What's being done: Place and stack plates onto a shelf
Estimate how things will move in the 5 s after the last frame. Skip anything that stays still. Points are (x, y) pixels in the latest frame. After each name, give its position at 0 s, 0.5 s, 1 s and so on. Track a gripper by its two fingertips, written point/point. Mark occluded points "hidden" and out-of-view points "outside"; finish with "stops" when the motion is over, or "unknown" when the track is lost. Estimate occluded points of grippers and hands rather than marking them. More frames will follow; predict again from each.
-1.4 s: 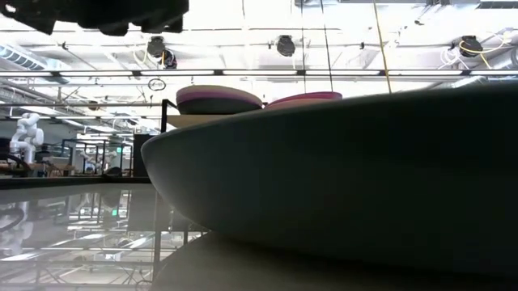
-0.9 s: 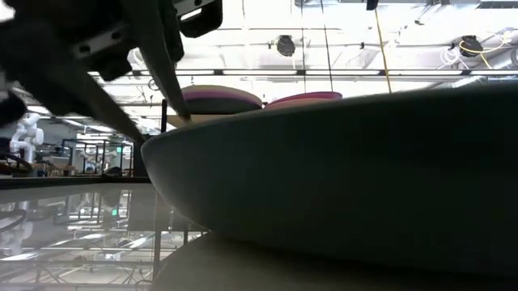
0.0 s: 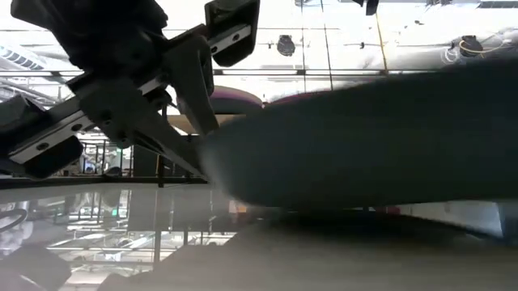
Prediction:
dark green plate: (397, 141) (326, 61) (256, 37) (224, 71) (221, 85) (219, 91) stops
robot's left gripper: (222, 161)/(209, 171) (229, 108)/(229, 108) (201, 54)/(201, 54) (189, 78)/(189, 78) (191, 73)/(188, 75) (200, 53)/(196, 57) outside outside outside (101, 9)/(101, 9) (123, 29)/(123, 29)
robot's right gripper: outside outside outside outside outside outside outside/(345, 9) (372, 15)/(371, 19) (380, 30)/(380, 30) (387, 42)/(387, 42) (387, 70)/(387, 70)

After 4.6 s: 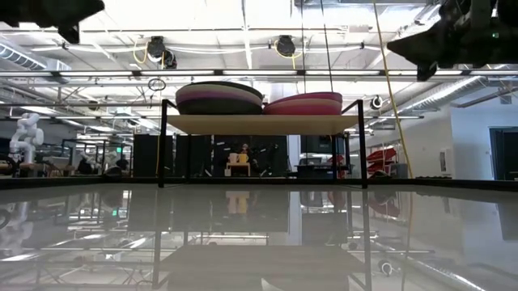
robot's left gripper: (105, 8)/(105, 8) (126, 37)/(126, 37) (128, 46)/(128, 46) stops
robot's right gripper: (388, 46)/(388, 46) (387, 72)/(387, 72) (387, 79)/(387, 79) stops

